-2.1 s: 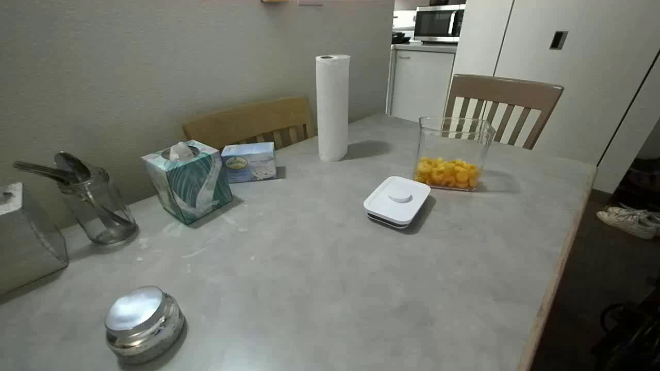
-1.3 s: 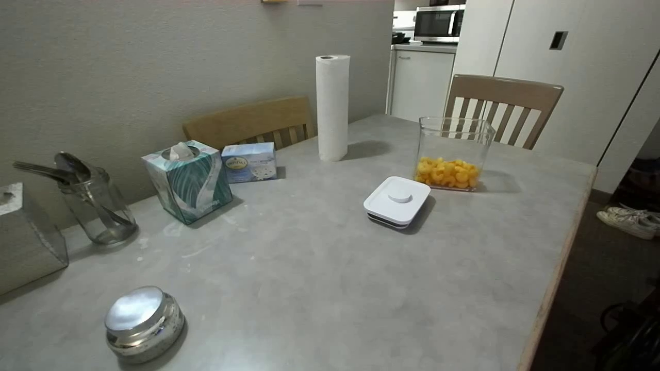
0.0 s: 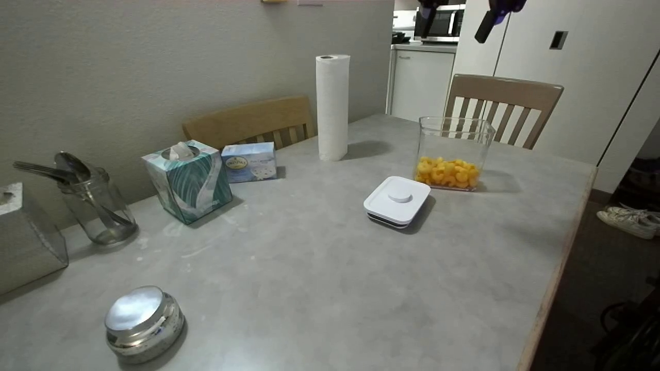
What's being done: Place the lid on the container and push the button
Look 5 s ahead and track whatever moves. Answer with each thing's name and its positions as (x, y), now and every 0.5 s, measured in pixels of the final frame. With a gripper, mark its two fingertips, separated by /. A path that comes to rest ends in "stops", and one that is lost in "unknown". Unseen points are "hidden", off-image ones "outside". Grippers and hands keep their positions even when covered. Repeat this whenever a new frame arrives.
gripper: (475, 39)/(423, 35) (464, 81)/(416, 81) (447, 94)/(401, 93) (452, 119)/(407, 120) (435, 154)/(393, 157) (413, 163)/(372, 164) (413, 163)/(371, 162) (401, 180)/(364, 169) (400, 190)/(366, 175) (405, 193)/(370, 179) (412, 199)/(377, 186)

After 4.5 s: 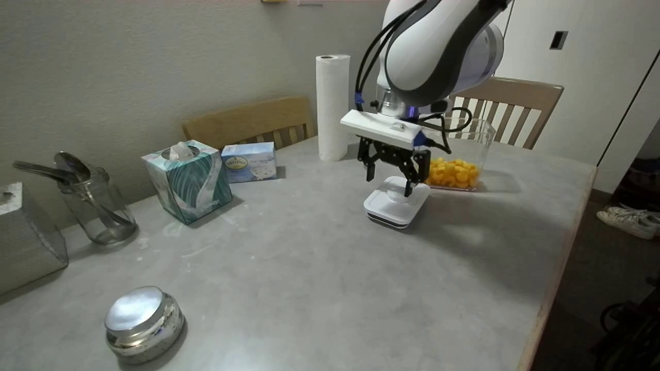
white lid with push button: (397, 202) (397, 202) (396, 202) (395, 202) (393, 202) (392, 201) (387, 200) (382, 199) (384, 198) (391, 202) (392, 202)
gripper: (405, 193)/(370, 180) (412, 199)/(377, 186) (416, 203)/(380, 190) (420, 205)/(384, 193) (417, 205)/(385, 194) (416, 204)/(385, 194) (413, 203)/(381, 192) (401, 197)/(366, 187) (407, 197)/(372, 189) (415, 203)/(381, 196) (419, 205)/(380, 196)

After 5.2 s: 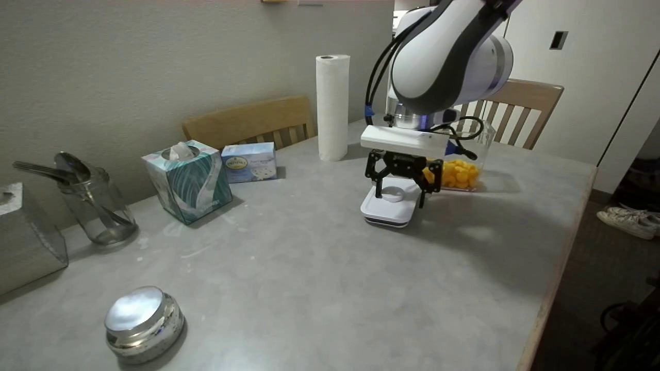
white lid with push button: (392, 202) (392, 202) (390, 203) (391, 203) (391, 203) (395, 199) (409, 185) (427, 178) (429, 173) (421, 157) (420, 135)
gripper: (419, 205)/(380, 196) (417, 204)/(377, 195) (414, 201)/(374, 192) (412, 200)/(378, 192) (405, 200)/(383, 195) (400, 198)/(377, 193) (419, 179)/(395, 180) (436, 170)/(412, 173) (437, 169)/(414, 173) (430, 147)/(414, 155) (424, 123)/(417, 129)

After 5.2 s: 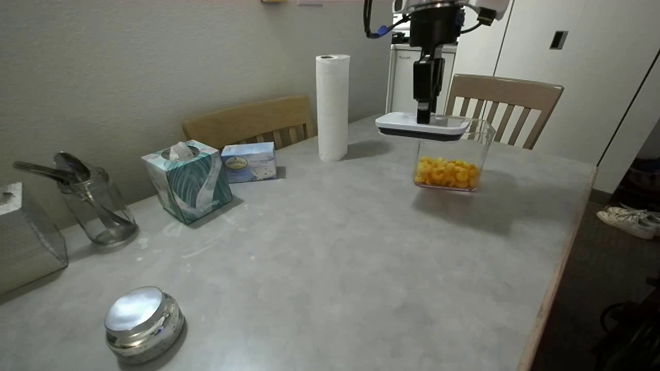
white lid with push button: (423, 126) (425, 126) (435, 113) (454, 97) (470, 100) (467, 112) (460, 115) (458, 118) (456, 121) (459, 122) (464, 122)
gripper: (428, 117)/(423, 123) (429, 117)/(427, 124) (431, 106)/(435, 112) (454, 85)/(458, 91) (471, 89)/(477, 96) (466, 104)/(471, 114) (459, 101)/(463, 113) (456, 108)/(461, 119) (452, 112)/(458, 121) (465, 110)/(474, 118) (464, 111)/(472, 120)

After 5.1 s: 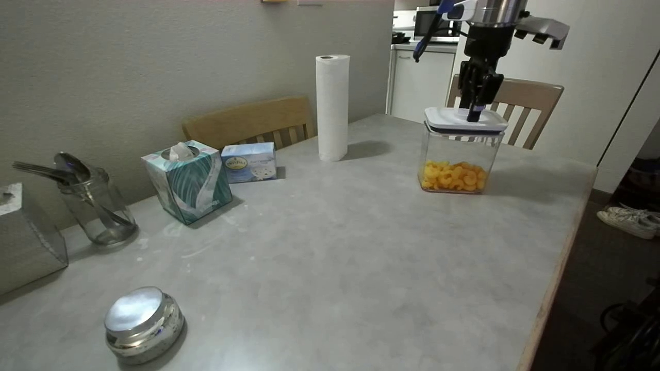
gripper: (463, 112)/(472, 120) (463, 117)/(472, 126) (460, 112)/(473, 125) (455, 99)/(466, 111) (459, 106)/(461, 110) (466, 119)/(466, 119) (466, 124)/(466, 124) (464, 125)/(464, 125) (462, 103)/(462, 103) (459, 85)/(457, 89) (458, 70)/(451, 77)

